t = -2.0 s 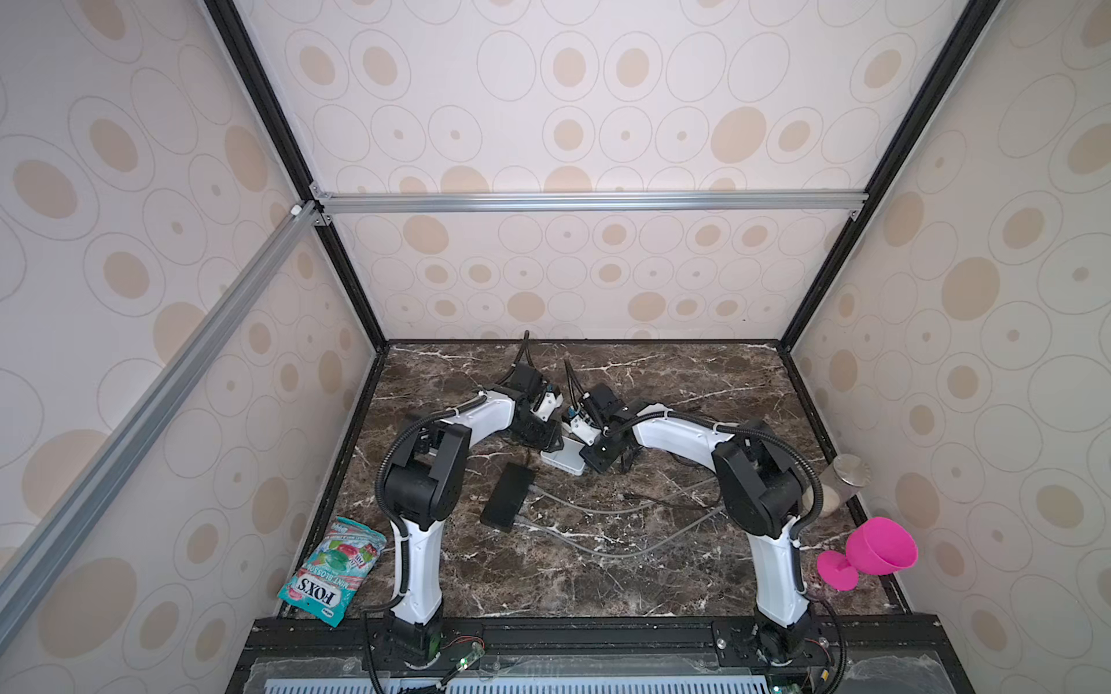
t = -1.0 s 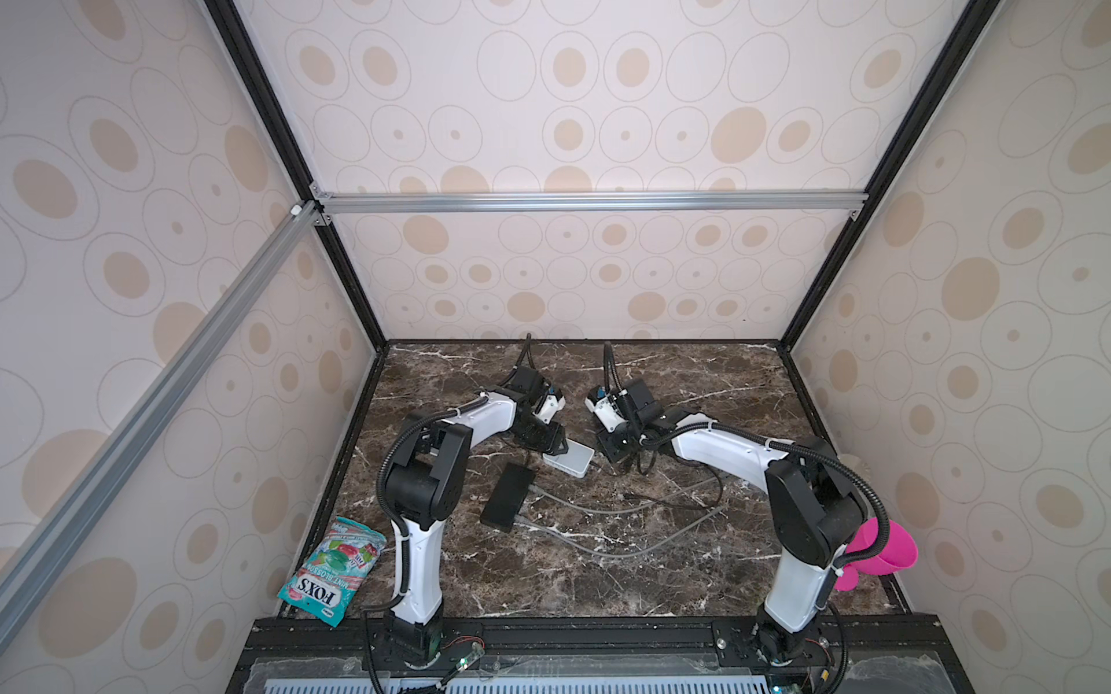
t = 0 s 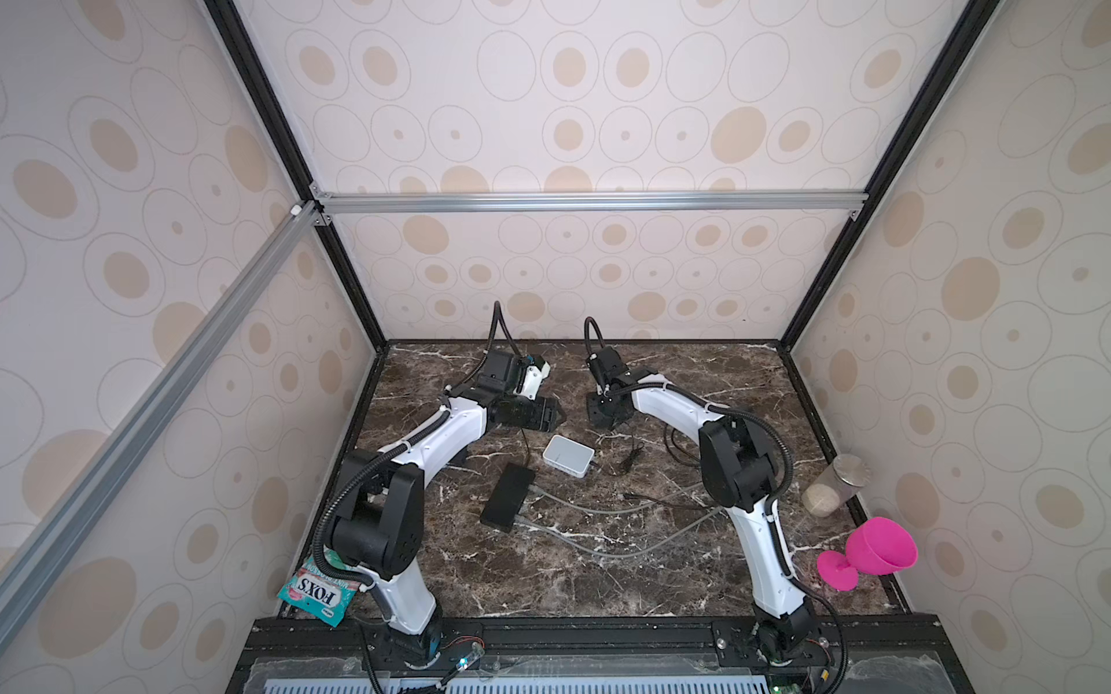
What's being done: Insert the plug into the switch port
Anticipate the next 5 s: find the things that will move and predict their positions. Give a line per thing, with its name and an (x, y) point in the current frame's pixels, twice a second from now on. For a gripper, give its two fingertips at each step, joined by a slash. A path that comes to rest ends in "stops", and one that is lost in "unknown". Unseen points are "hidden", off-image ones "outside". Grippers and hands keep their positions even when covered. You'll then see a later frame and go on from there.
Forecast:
black power adapter: (597, 418) (576, 397) (554, 376) stops
robot's left gripper: (540, 414)/(564, 416) (544, 412)/(567, 414) (543, 416)/(566, 418) (540, 437)/(563, 437) (547, 421)/(570, 423) (548, 450)/(572, 450) (556, 457)/(580, 459) (575, 499)/(598, 504) (577, 505)/(600, 509) (581, 485)/(604, 488) (582, 467)/(603, 472)
robot's right gripper: (590, 415)/(607, 413) (566, 391)/(577, 393) (529, 367)/(555, 372) (609, 351)/(633, 361) (621, 454)/(643, 467) (613, 471)/(637, 482) (635, 479)/(657, 473) (637, 501)/(654, 488) (636, 504)/(652, 491) (634, 504)/(648, 492) (637, 506)/(644, 500)

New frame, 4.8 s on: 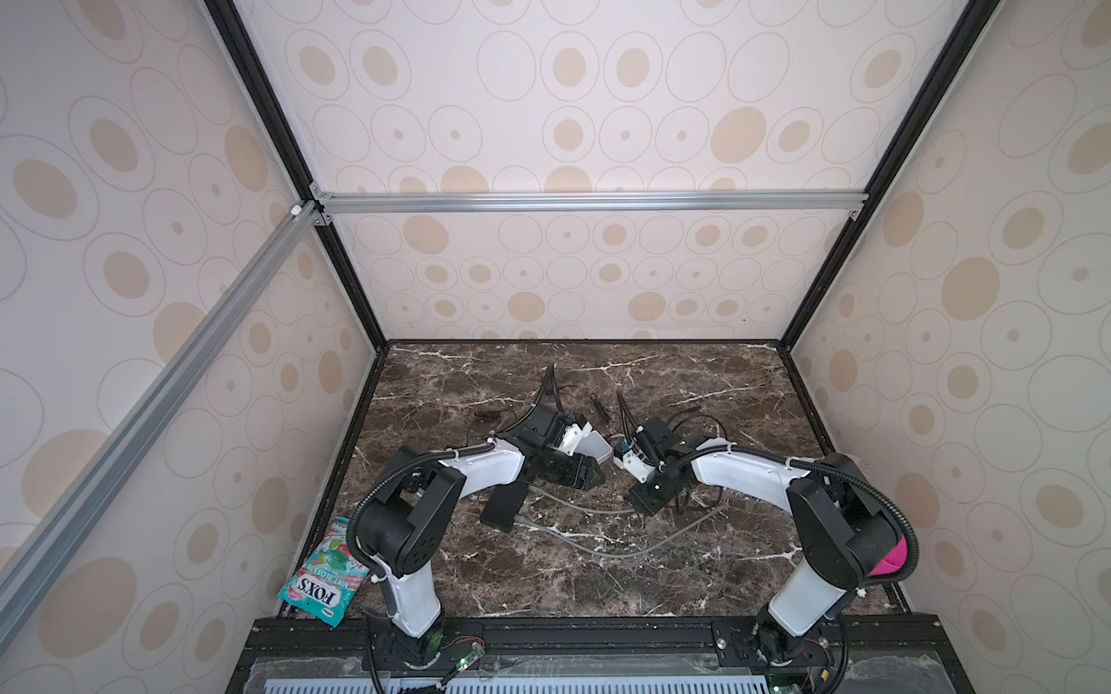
black ethernet cable with plug: (691, 462) (689, 465) (686, 470) (678, 476) (675, 477) (672, 479) (672, 479) (677, 482) (686, 493) stops
robot's left gripper: (583, 477)/(604, 480) (571, 448)/(593, 460) (558, 425)/(582, 469) (564, 455)/(575, 506) (575, 472)/(578, 501) (577, 489)/(577, 504) (577, 497)/(577, 502) (581, 494)/(581, 498) stops
robot's right gripper: (635, 508)/(646, 499) (639, 502)/(641, 500) (621, 492)/(622, 491) (608, 493)/(609, 491) (605, 501)/(606, 499) (602, 507)/(603, 506) (602, 508)/(603, 507) (610, 509)/(614, 490) (609, 516)/(620, 470) (605, 505)/(609, 485) (604, 506)/(606, 495)

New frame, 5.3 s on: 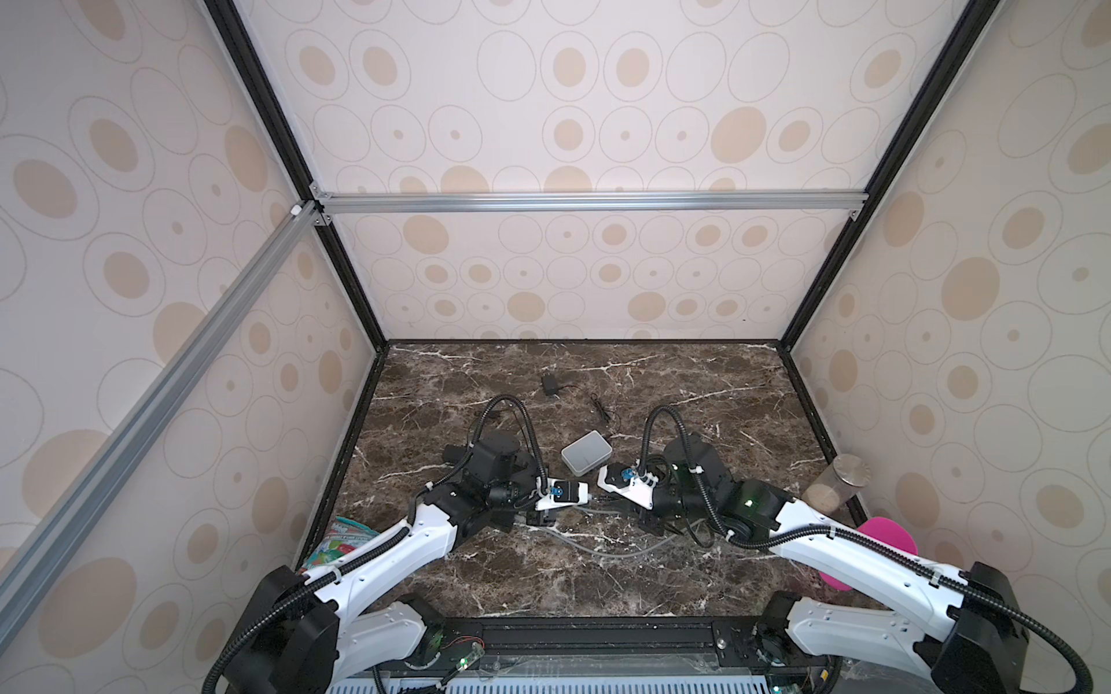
black ethernet cable with plug: (677, 493) (677, 493) (677, 493) (677, 493) (677, 493) (677, 493) (677, 493) (676, 491) (676, 489) (678, 476) (686, 469)
robot's left gripper: (587, 498)/(587, 503) (587, 499)/(587, 503) (588, 498)/(588, 503) (588, 498)/(588, 503) (588, 499)/(588, 504) (588, 499)/(588, 504) (588, 499)/(587, 504) (587, 499)/(587, 505) (584, 464)/(590, 506) (576, 430)/(592, 462) (574, 423)/(600, 456)
robot's right gripper: (605, 504)/(606, 496) (605, 502)/(606, 497) (604, 503)/(605, 496) (603, 503)/(604, 496) (603, 503)/(604, 496) (604, 503)/(605, 495) (604, 504)/(606, 497) (605, 504)/(606, 499) (612, 492)/(612, 490) (650, 384)/(651, 382) (639, 463)/(640, 461)

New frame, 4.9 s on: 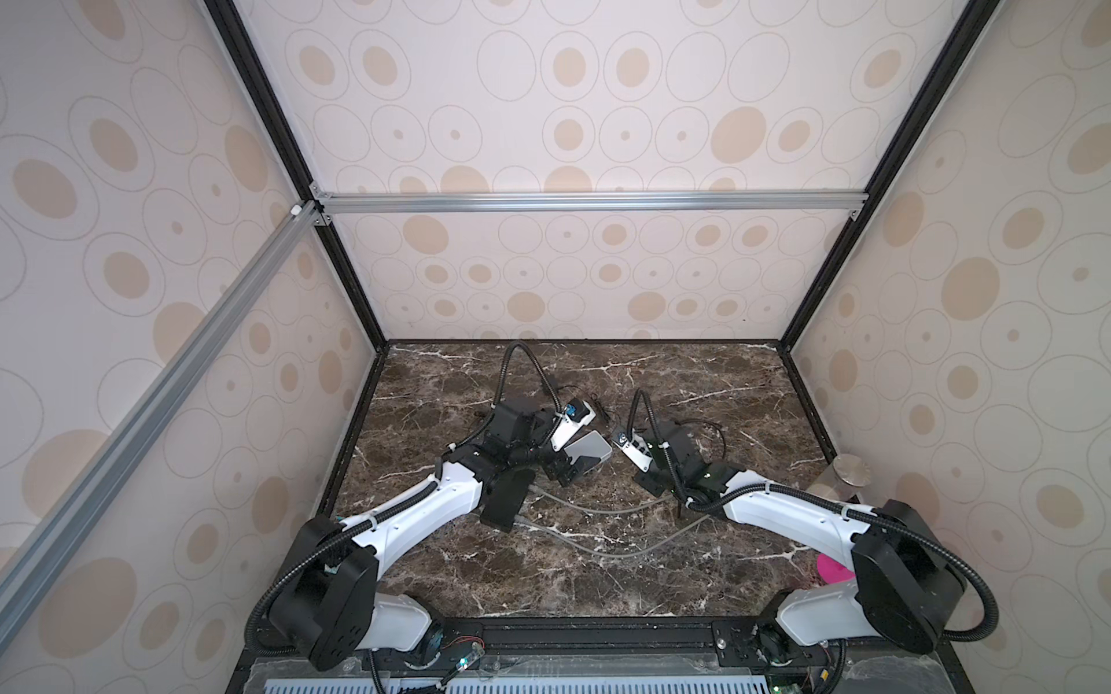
robot's left gripper: (574, 425)/(598, 459) (568, 420)/(596, 434) (559, 425)/(581, 429) (562, 429)/(584, 433) (566, 440)/(585, 442) (569, 440)/(586, 442) (571, 440)/(588, 442) (578, 444)/(594, 446) stops
robot's right gripper: (640, 457)/(641, 455) (633, 483)/(634, 482) (619, 497)/(620, 496) (610, 492)/(612, 491) (610, 483)/(611, 482) (608, 482)/(609, 481) (607, 478)/(608, 477) stops

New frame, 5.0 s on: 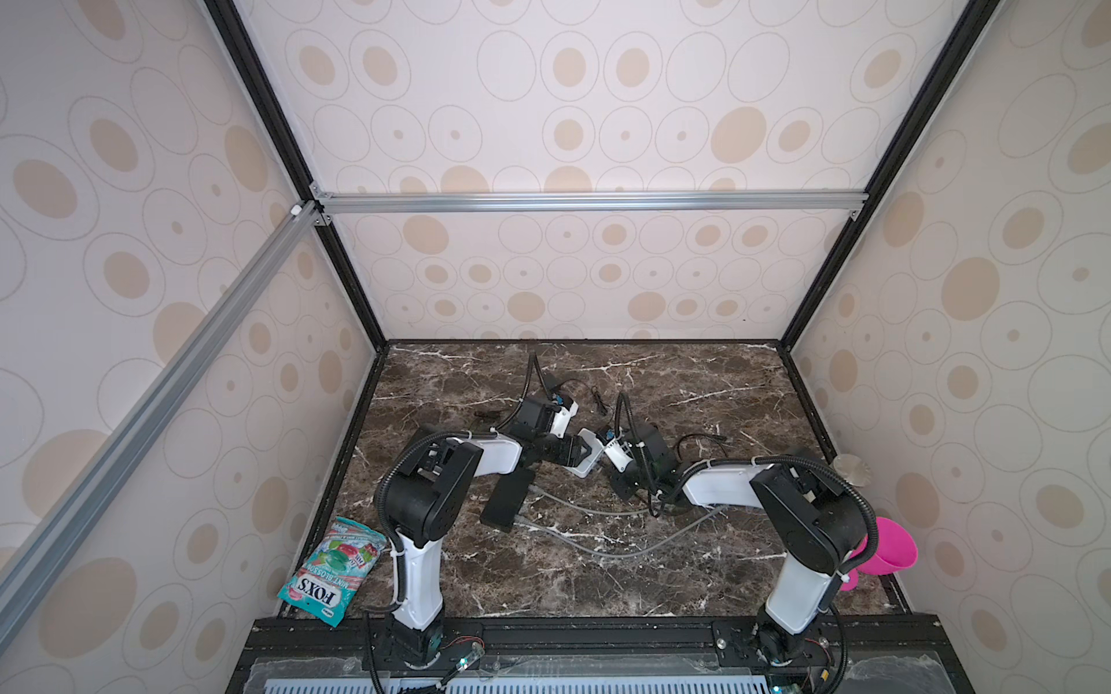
robot's left gripper: (575, 450)/(592, 454) (575, 453)/(592, 456) (576, 450)/(593, 454) (577, 450)/(593, 453) (579, 450)/(594, 453) (581, 451)/(596, 454) (581, 451)/(596, 454) (581, 451)/(595, 454) (581, 451)/(595, 454) (587, 452)/(603, 455) (545, 420)/(564, 420)

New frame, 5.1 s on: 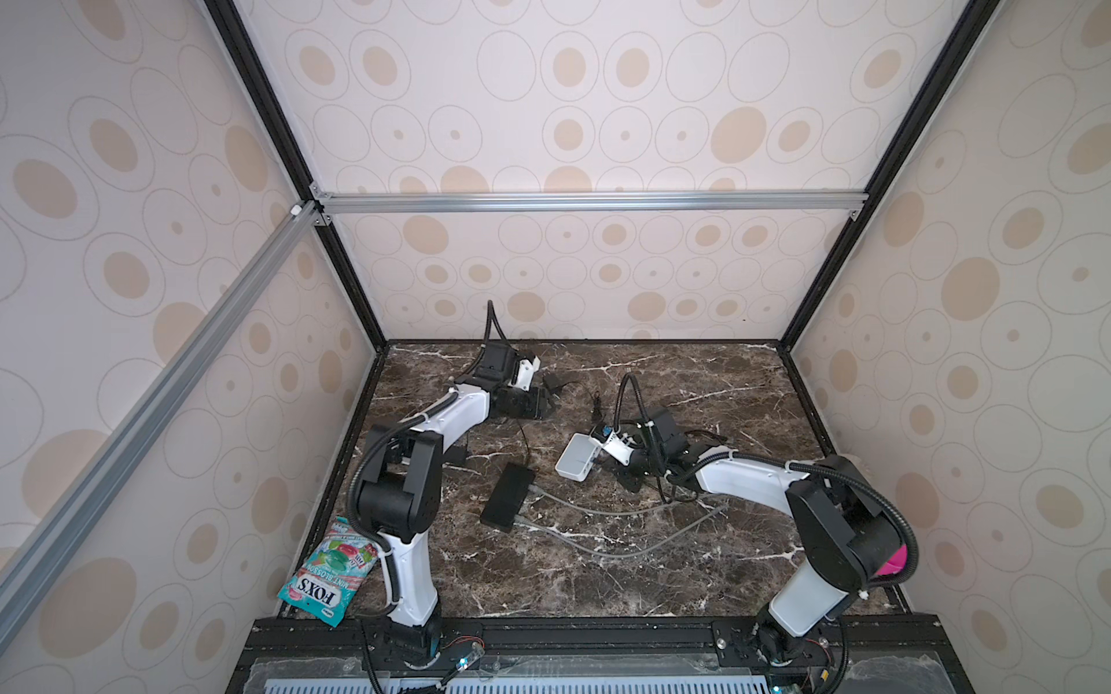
small white network switch: (578, 456) (552, 451) (566, 444) stops
black ethernet cable with plug: (679, 463) (656, 434) stops
robot's left gripper: (536, 406)/(555, 406) (523, 383)/(543, 383) (529, 377)/(546, 377) (530, 377)/(546, 376) (528, 423)/(553, 426) (512, 488)/(537, 492) (493, 495)/(521, 488) (482, 497)/(515, 480) (501, 454)/(537, 447) (513, 457)/(546, 454) (532, 461)/(562, 460)
robot's right gripper: (603, 466)/(603, 465) (580, 453)/(581, 452) (595, 452)/(596, 451) (597, 460)/(608, 442) (606, 446)/(638, 426) (584, 481)/(620, 462) (616, 518)/(651, 507) (589, 509)/(621, 496) (587, 511)/(619, 499) stops

